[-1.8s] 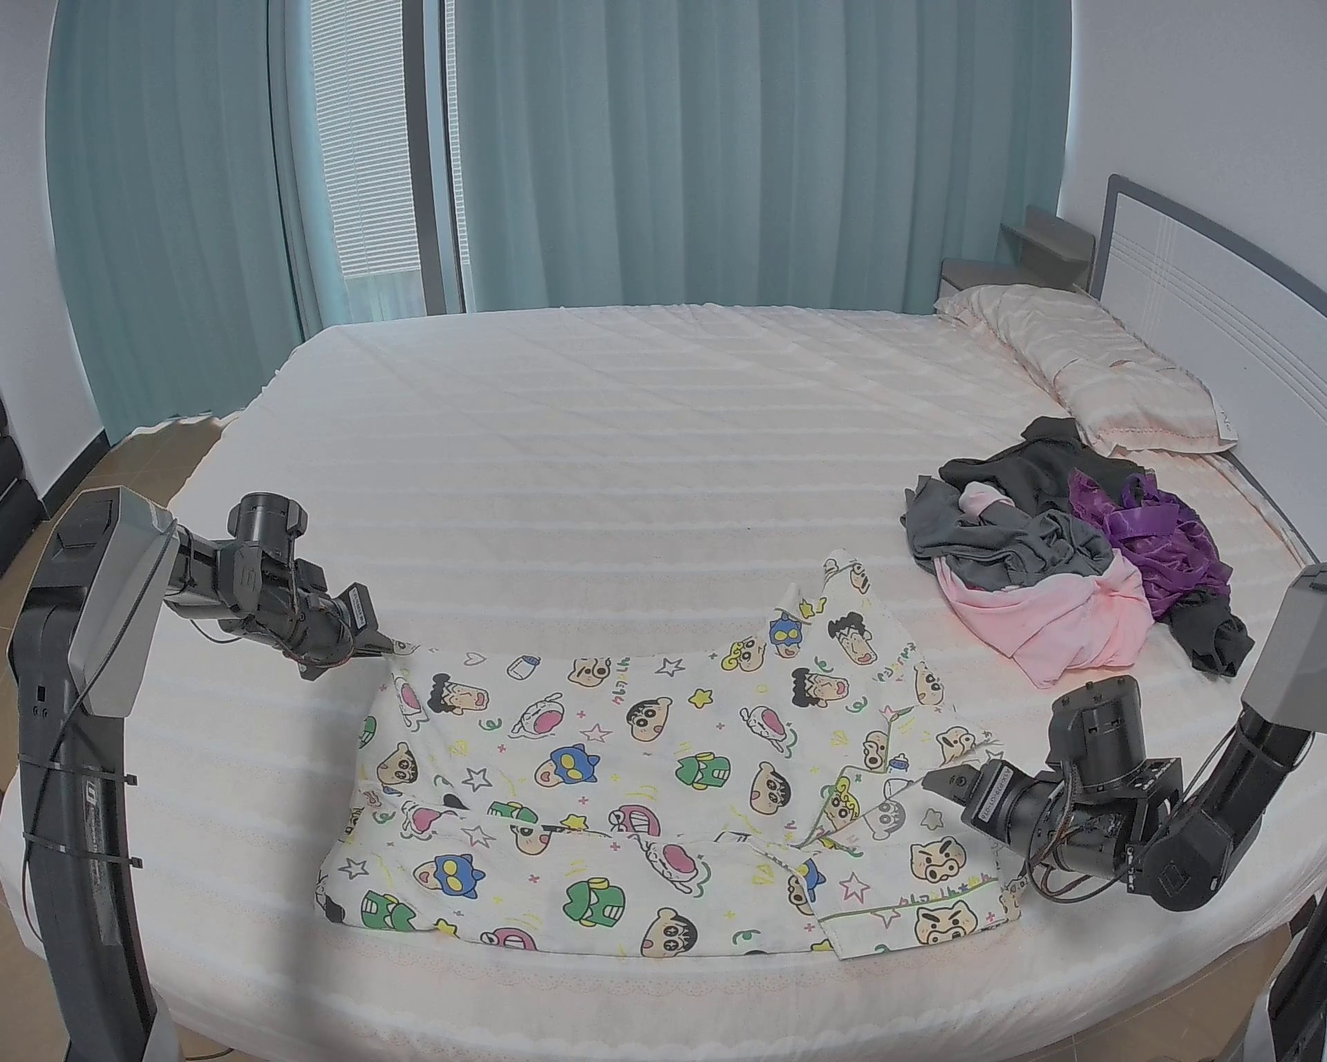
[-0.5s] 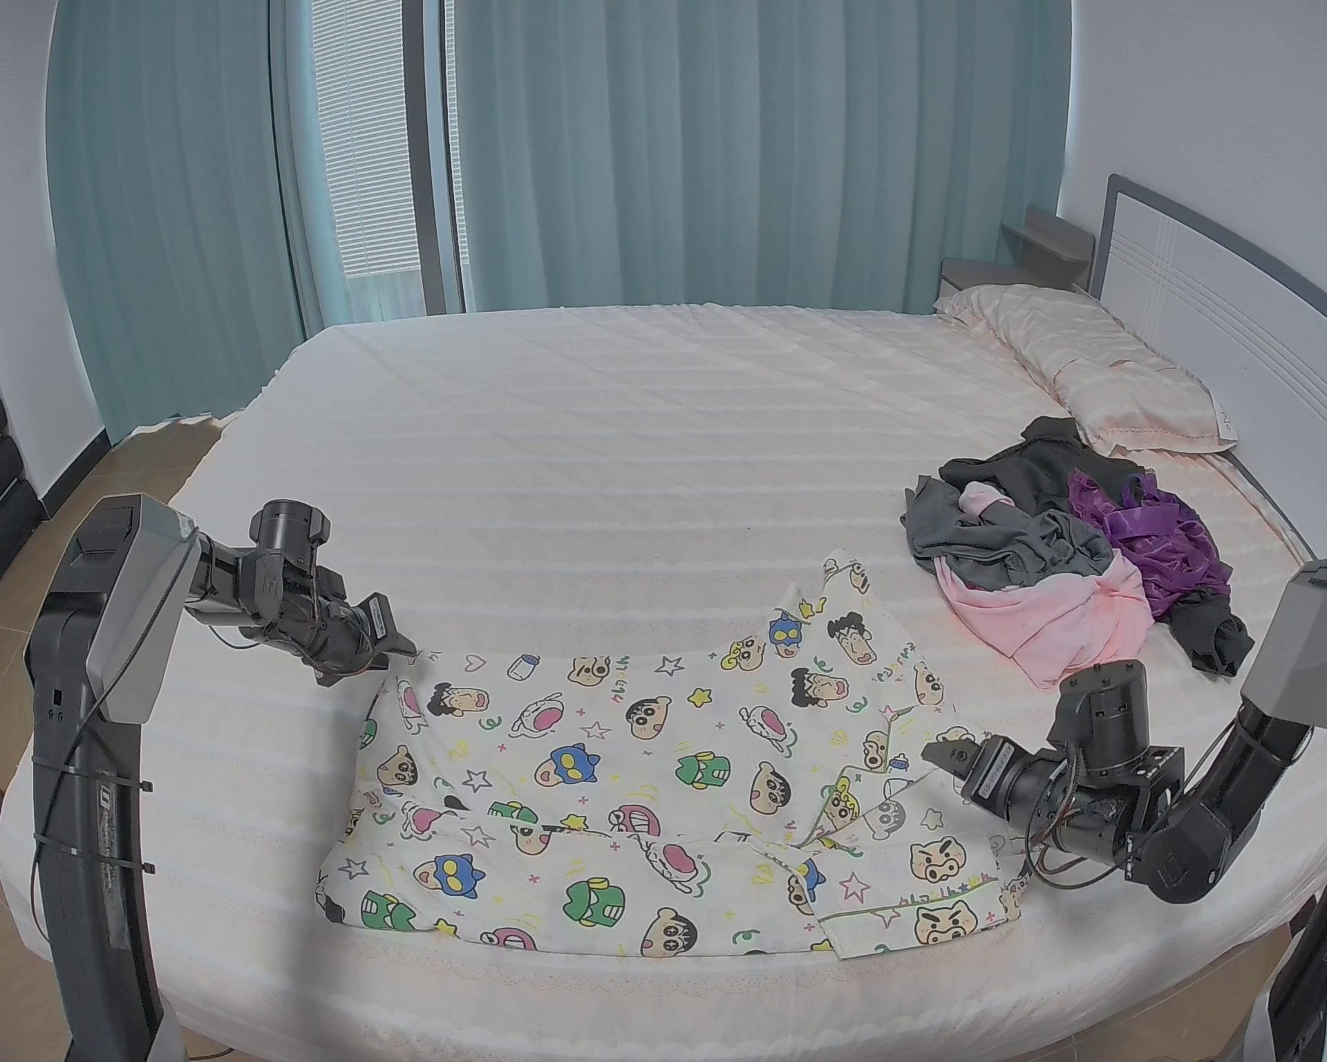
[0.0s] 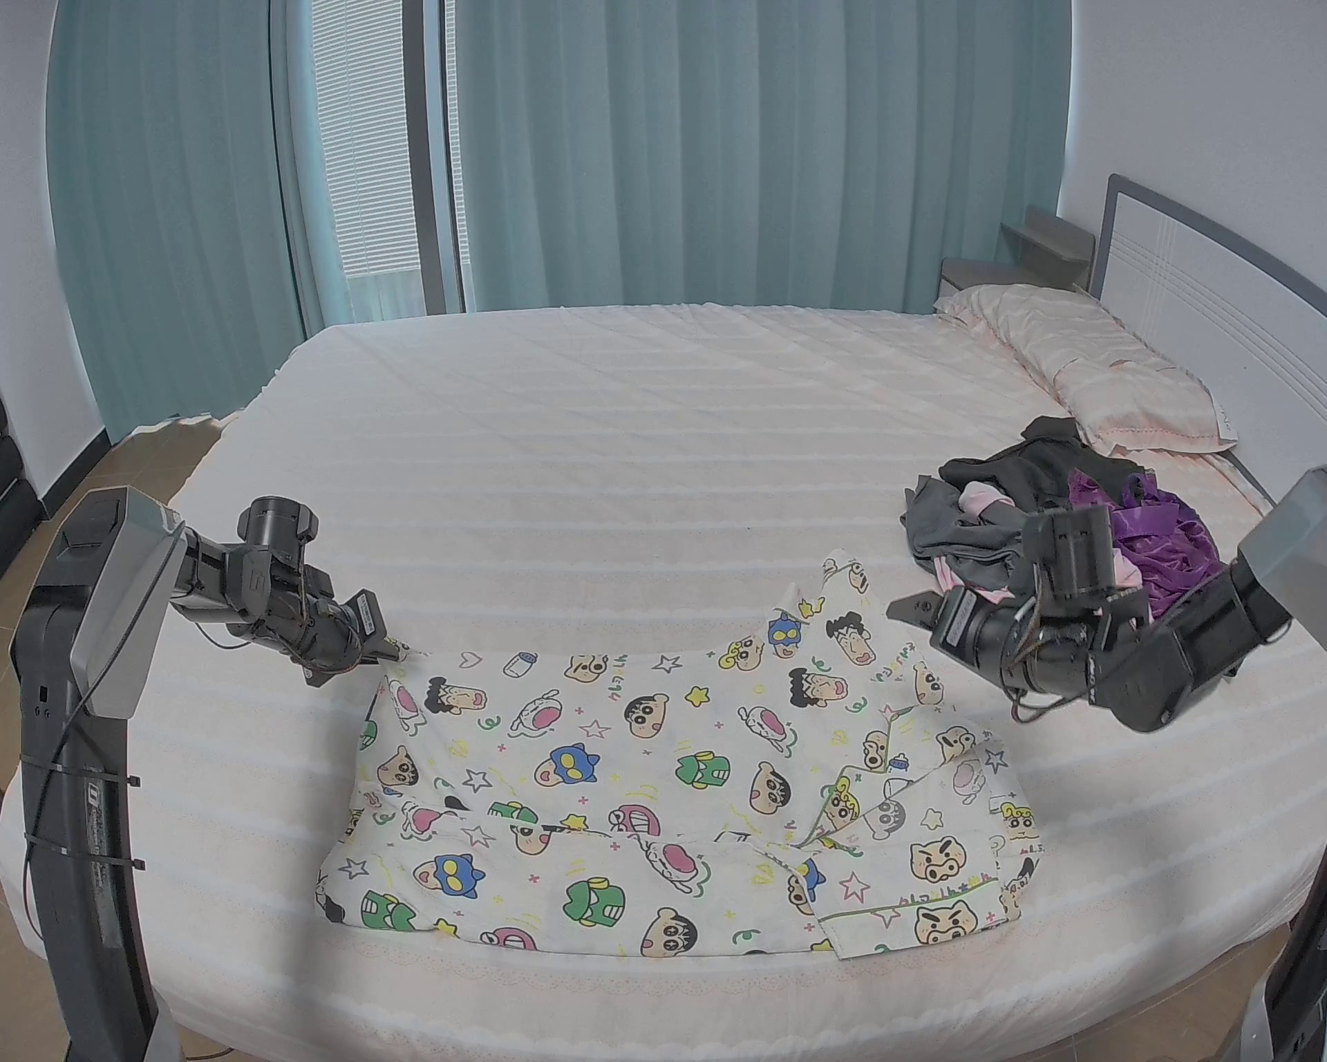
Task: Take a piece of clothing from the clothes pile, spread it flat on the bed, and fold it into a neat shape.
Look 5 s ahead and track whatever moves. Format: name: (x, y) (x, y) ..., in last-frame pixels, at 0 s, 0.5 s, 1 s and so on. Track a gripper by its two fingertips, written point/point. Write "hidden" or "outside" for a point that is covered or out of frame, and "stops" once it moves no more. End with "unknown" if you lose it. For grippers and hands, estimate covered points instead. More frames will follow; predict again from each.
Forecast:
white cartoon-print shirt: (690, 792) (686, 790) (686, 790) (684, 784) (681, 780) (681, 782) (681, 790) (680, 811) (684, 832) stops
robot's left gripper: (391, 658)/(395, 656) (381, 648)/(384, 645) (381, 645)/(385, 643) (375, 635)/(378, 633) (369, 634)/(373, 632) (374, 633)/(378, 631) (368, 649)/(372, 647) (353, 689)/(357, 688) (360, 751)/(364, 749) (341, 792)/(391, 773) (312, 814)/(370, 769)
robot's right gripper: (893, 607)/(966, 652) (861, 598)/(932, 620) (863, 621)/(880, 626) (899, 601)/(902, 602) (916, 580)/(919, 582) (917, 572)/(920, 574) (925, 601)/(928, 602) (945, 671)/(949, 672) (955, 765)/(958, 766) (924, 804)/(969, 813) (924, 781)/(984, 818)

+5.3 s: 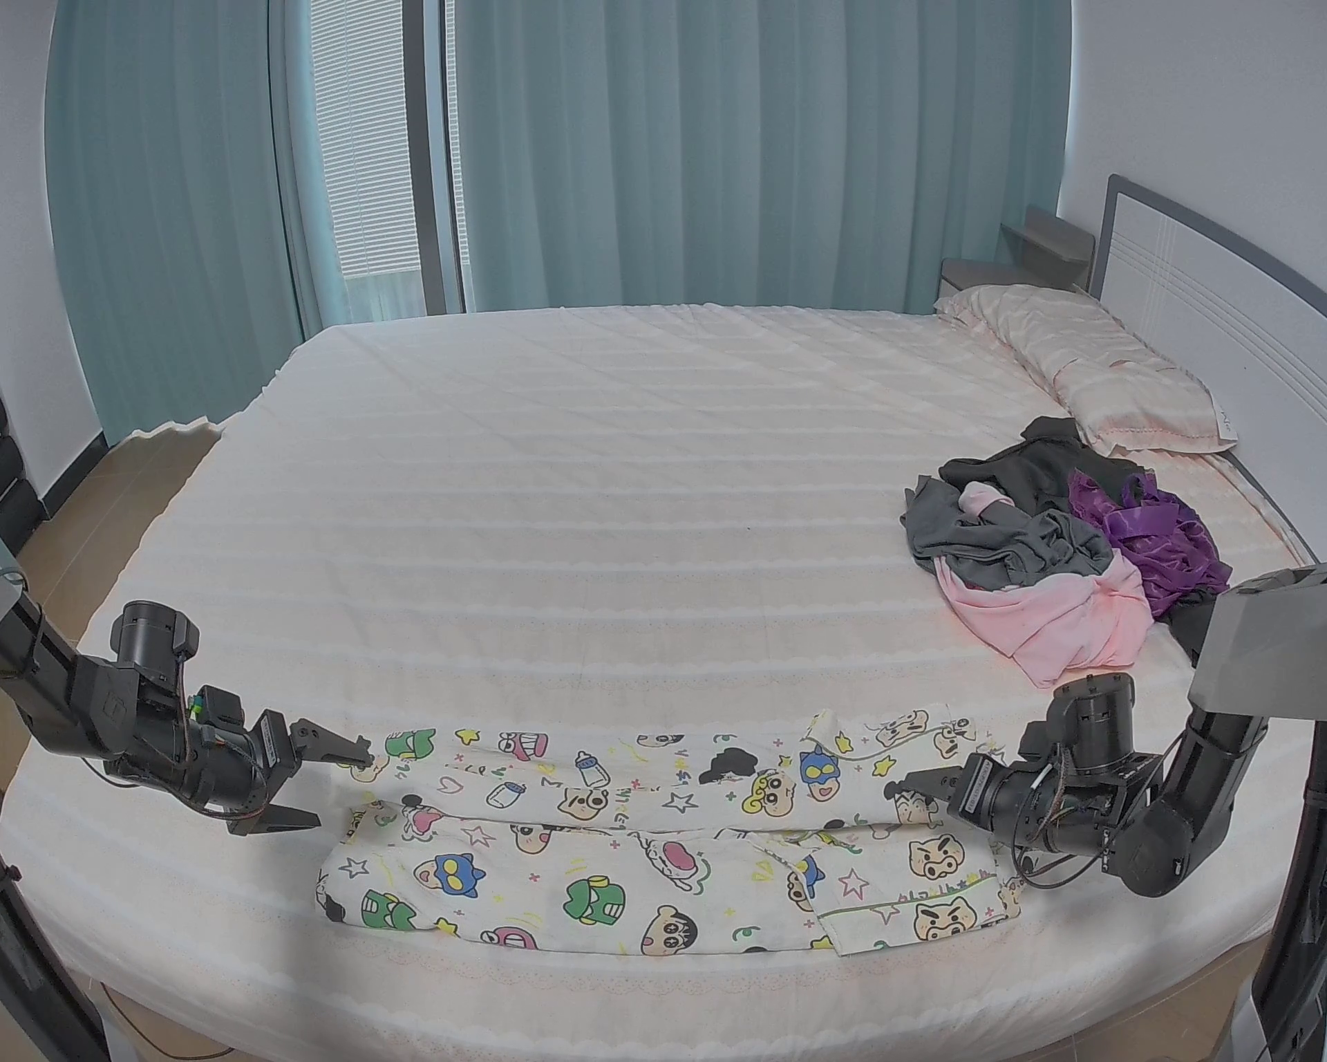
robot's left gripper: (317, 820)/(368, 761) (317, 827)/(368, 768) (318, 833)/(369, 774) (318, 840)/(369, 781) (319, 849)/(371, 790) stops
robot's right gripper: (911, 779)/(953, 804) (945, 814)/(949, 817) (930, 776)/(994, 813) (872, 687)/(942, 728) (855, 726)/(921, 769) (875, 712)/(938, 759) (810, 695)/(891, 714) (778, 716)/(864, 720) (817, 722)/(824, 722) (802, 720)/(811, 720) (783, 710)/(872, 726)

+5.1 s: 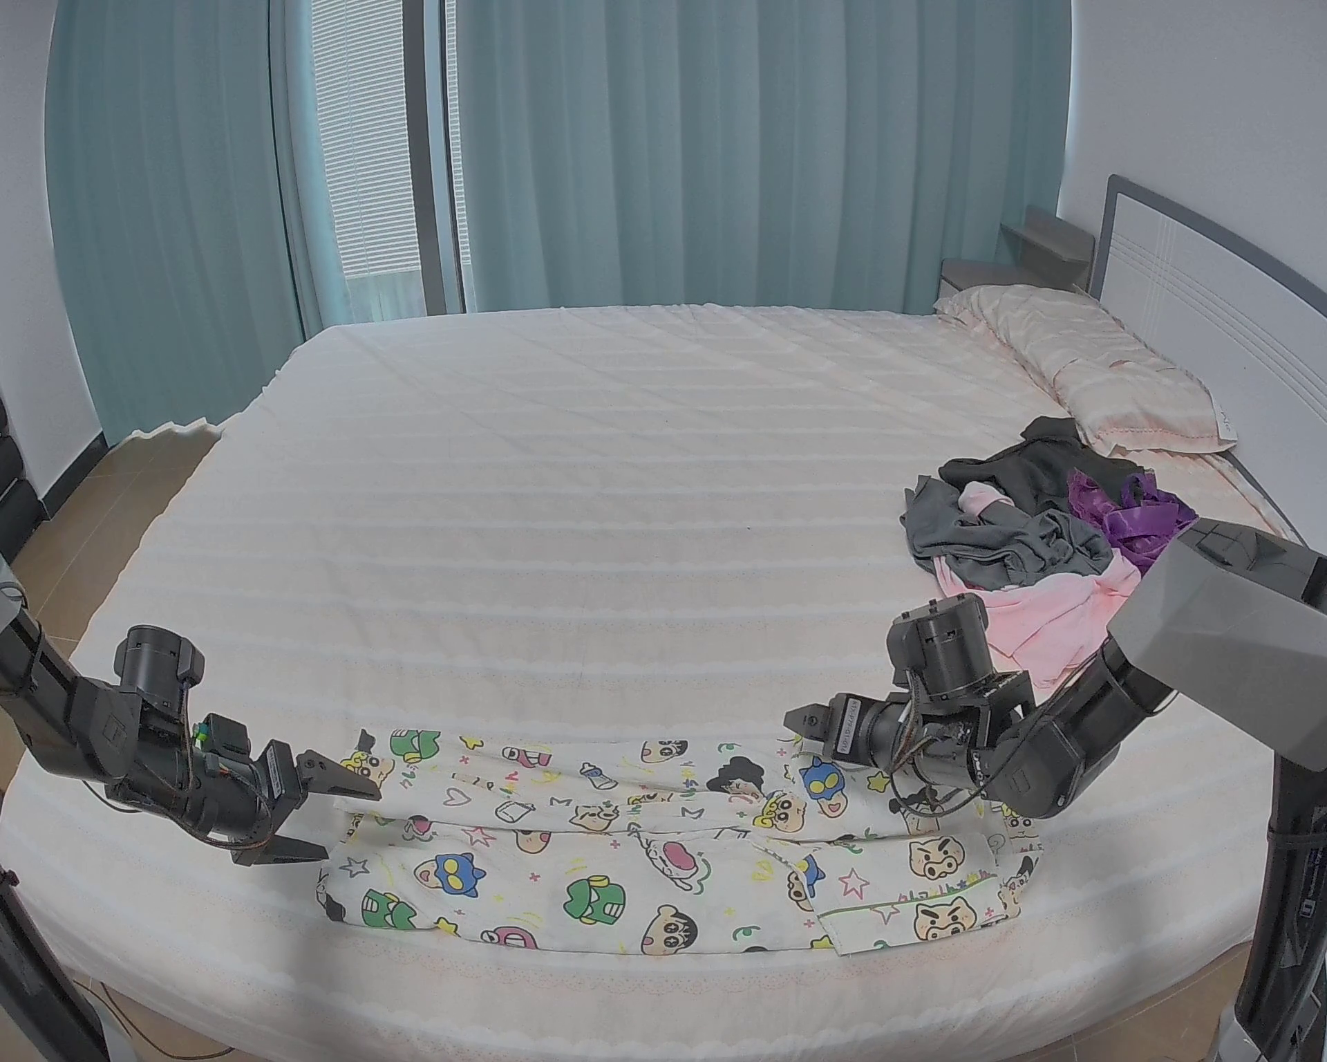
robot's left gripper: (324, 852)/(377, 794) (296, 792)/(355, 739) (328, 752)/(395, 707) (364, 761)/(387, 746) (368, 716)/(372, 714) (380, 627)/(384, 624) (373, 652)/(376, 650) (354, 725)/(358, 723) (352, 729)/(356, 727) (351, 725)/(355, 723) (347, 658)/(351, 656)
robot's right gripper: (795, 717)/(882, 738) (844, 737)/(926, 770) (844, 734)/(926, 767) (841, 736)/(925, 767) (842, 742)/(928, 767) (838, 746)/(923, 771) (838, 751)/(922, 777) (855, 731)/(936, 765) (925, 769)/(1004, 804) (929, 781)/(952, 792) (950, 719)/(955, 721)

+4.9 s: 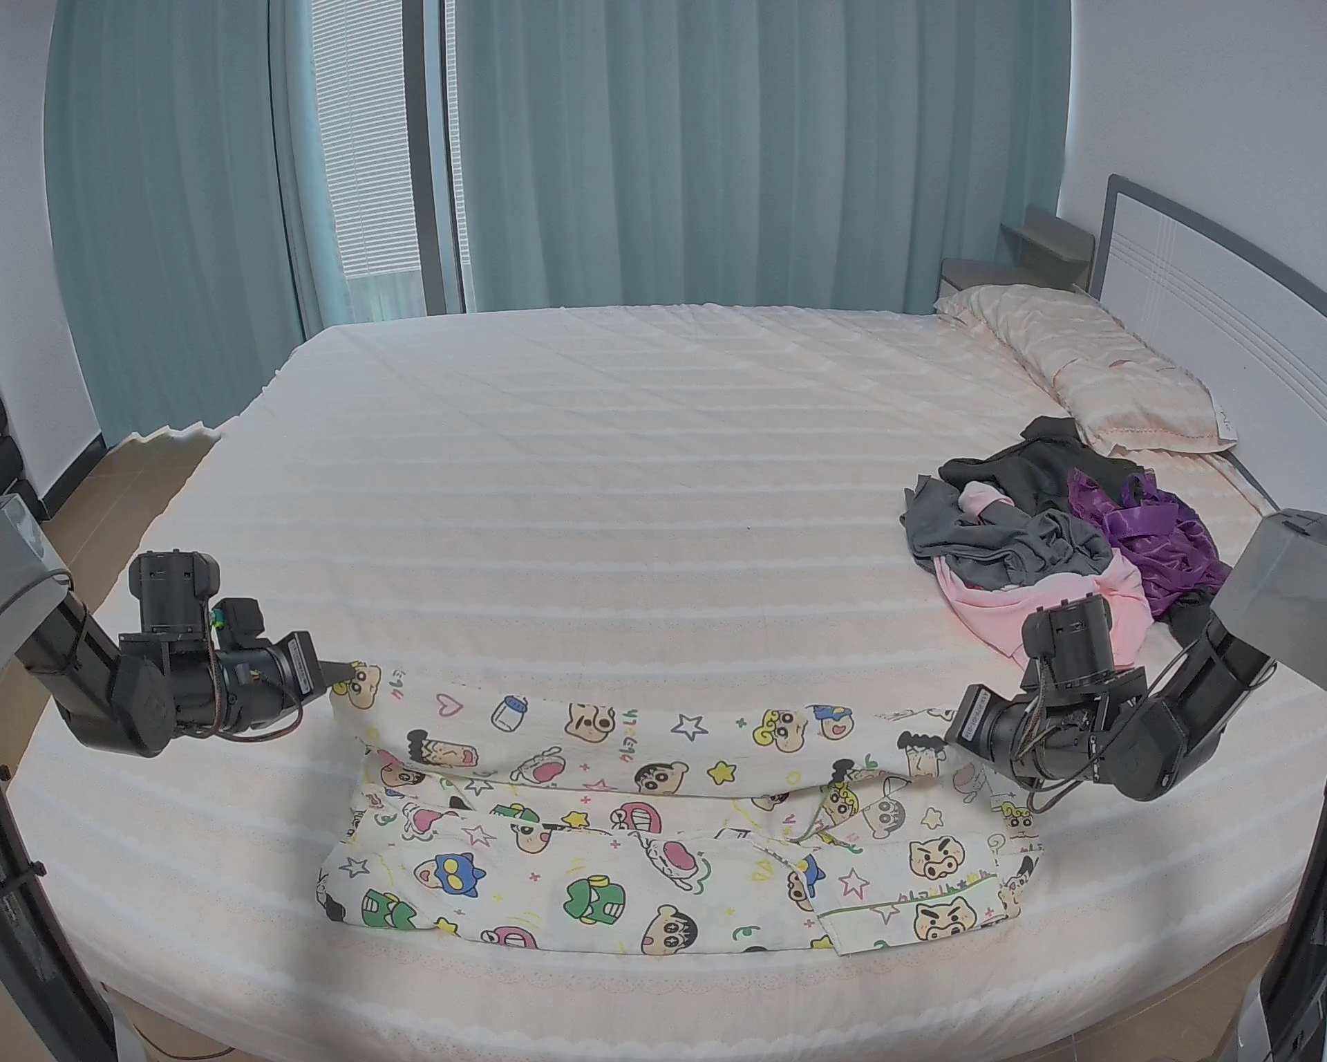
robot's left gripper: (347, 673)/(350, 670) (345, 612)/(348, 609) (346, 664)/(349, 661) (346, 728)/(350, 725) (340, 785)/(361, 776) (293, 758)/(351, 715) (382, 702)/(440, 632) (445, 764)/(507, 697) (434, 803)/(502, 740) (374, 801)/(444, 743) (347, 779)/(418, 721)
robot's right gripper: (950, 734)/(955, 737) (945, 662)/(949, 665) (944, 692)/(948, 695) (942, 743)/(946, 746) (940, 782)/(964, 794) (931, 716)/(1004, 757) (866, 678)/(936, 731) (849, 707)/(919, 758) stops

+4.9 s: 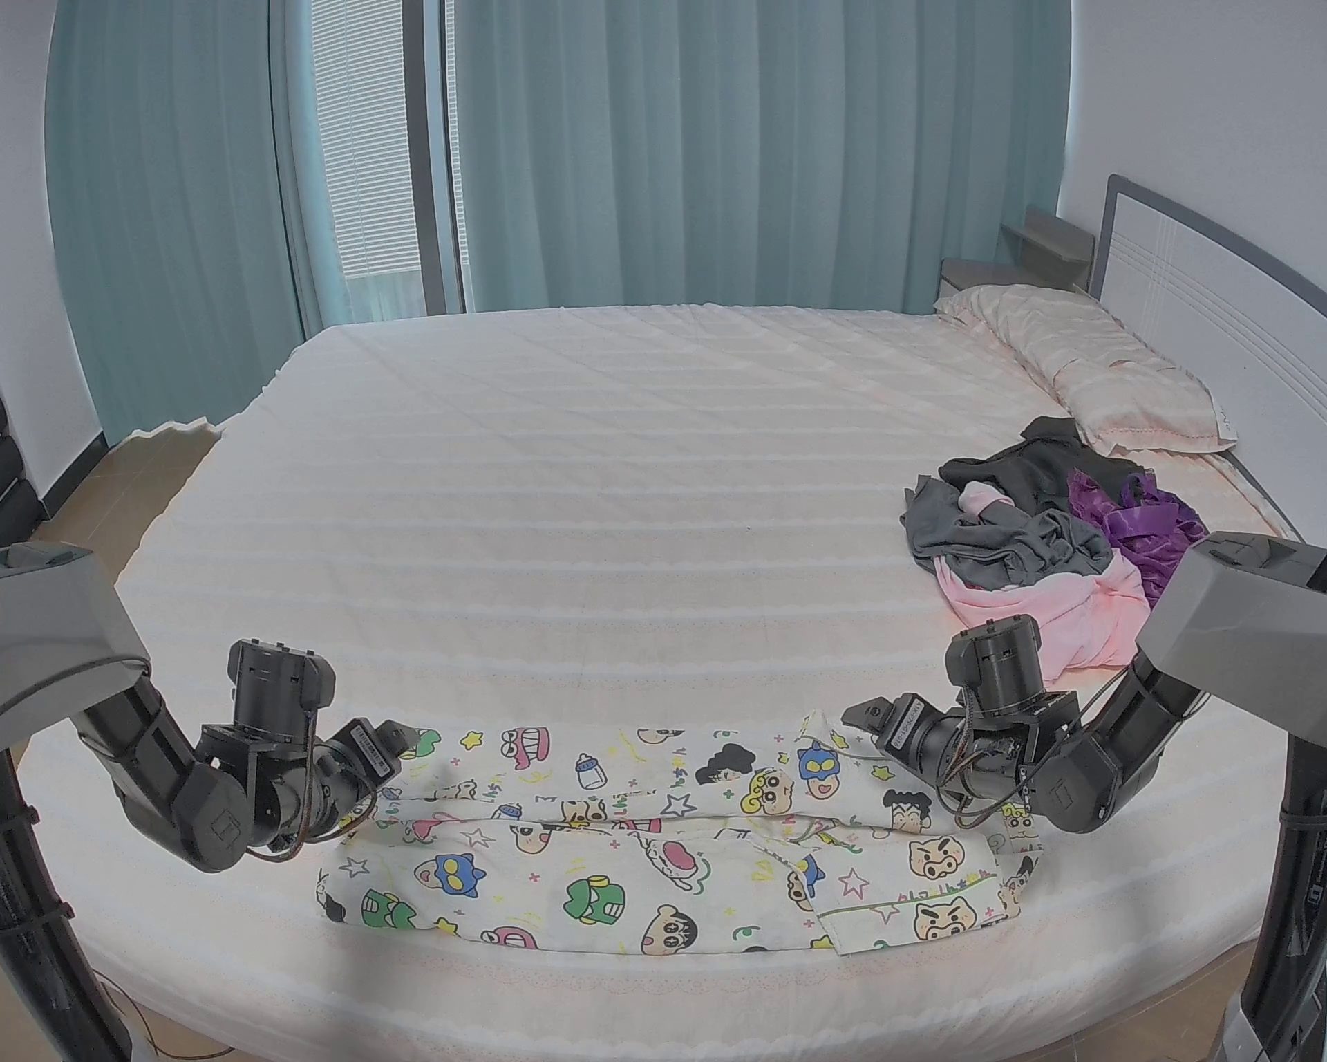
robot's left gripper: (342, 794)/(413, 738) (439, 738)/(511, 665) (597, 755)/(671, 686) (620, 791)/(698, 727) (625, 835)/(708, 776) (568, 792)/(646, 722) (375, 763)/(446, 711) (324, 739)/(387, 690) (353, 736)/(396, 702) (369, 713)/(372, 710) (357, 676)/(361, 673)

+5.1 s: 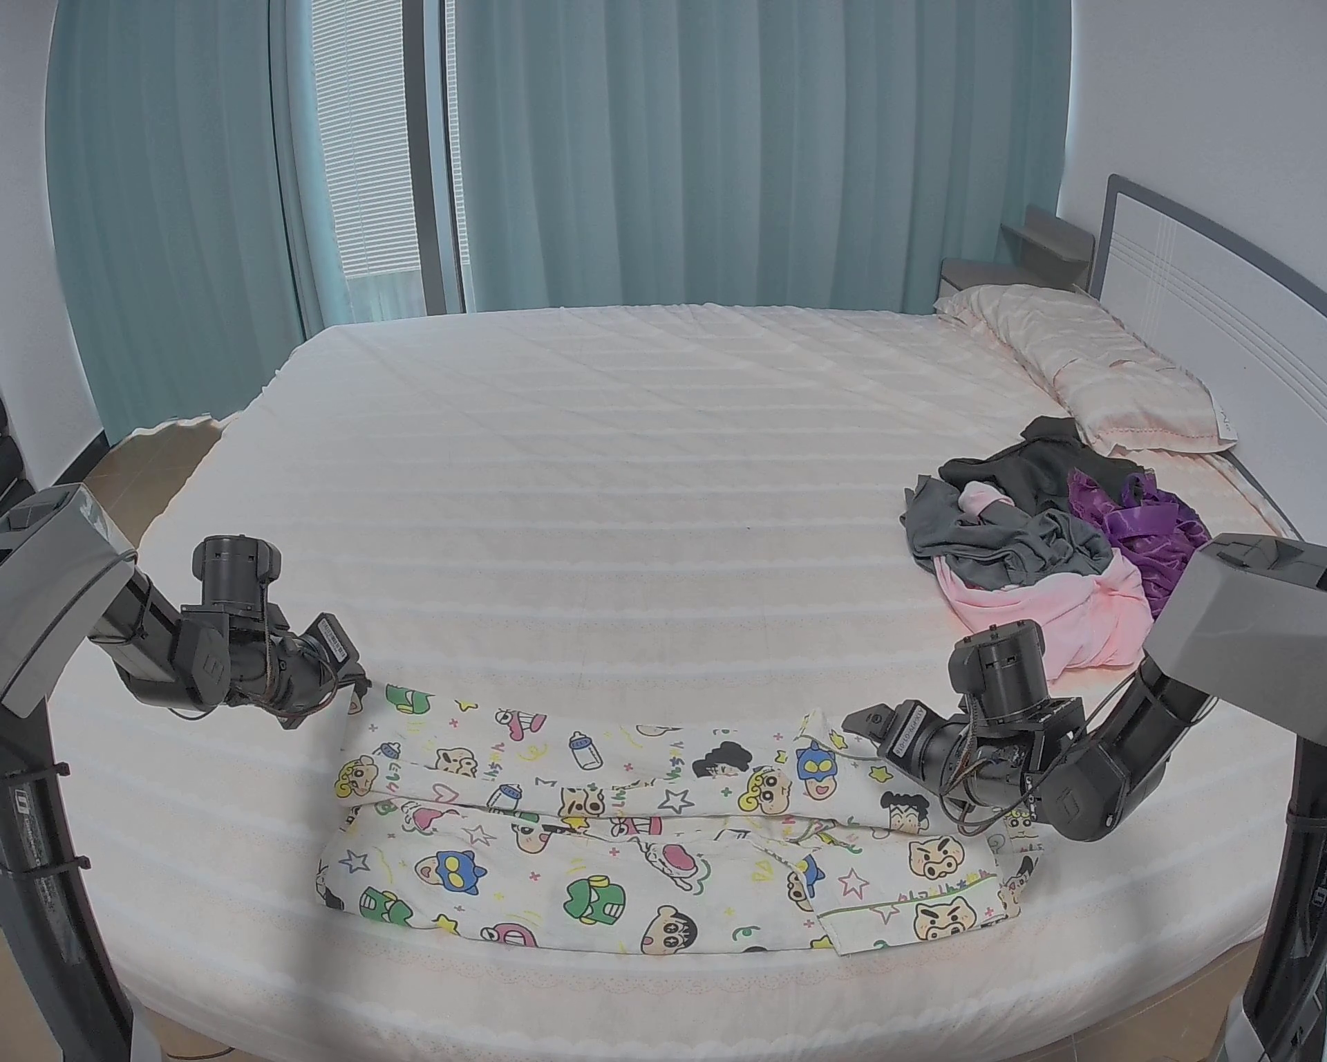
white cartoon-print shirt: (676, 830) (677, 830) (679, 831) (680, 832) (680, 832) (680, 832) (672, 833) (657, 834) (581, 834) (496, 825) (555, 832)
robot's left gripper: (357, 677)/(360, 674) (339, 718)/(392, 663) (331, 772)/(393, 725) (353, 801)/(422, 768) (346, 816)/(416, 787) (367, 821)/(438, 794) (404, 816)/(410, 814) (355, 799)/(361, 797) (254, 766)/(259, 763) (177, 726)/(181, 723) (336, 730)/(343, 727)
robot's right gripper: (851, 722)/(921, 772) (852, 721)/(922, 771) (882, 712)/(953, 763) (914, 724)/(981, 775) (912, 733)/(980, 782) (913, 737)/(981, 787) (914, 738)/(982, 787) (925, 727)/(990, 778) stops

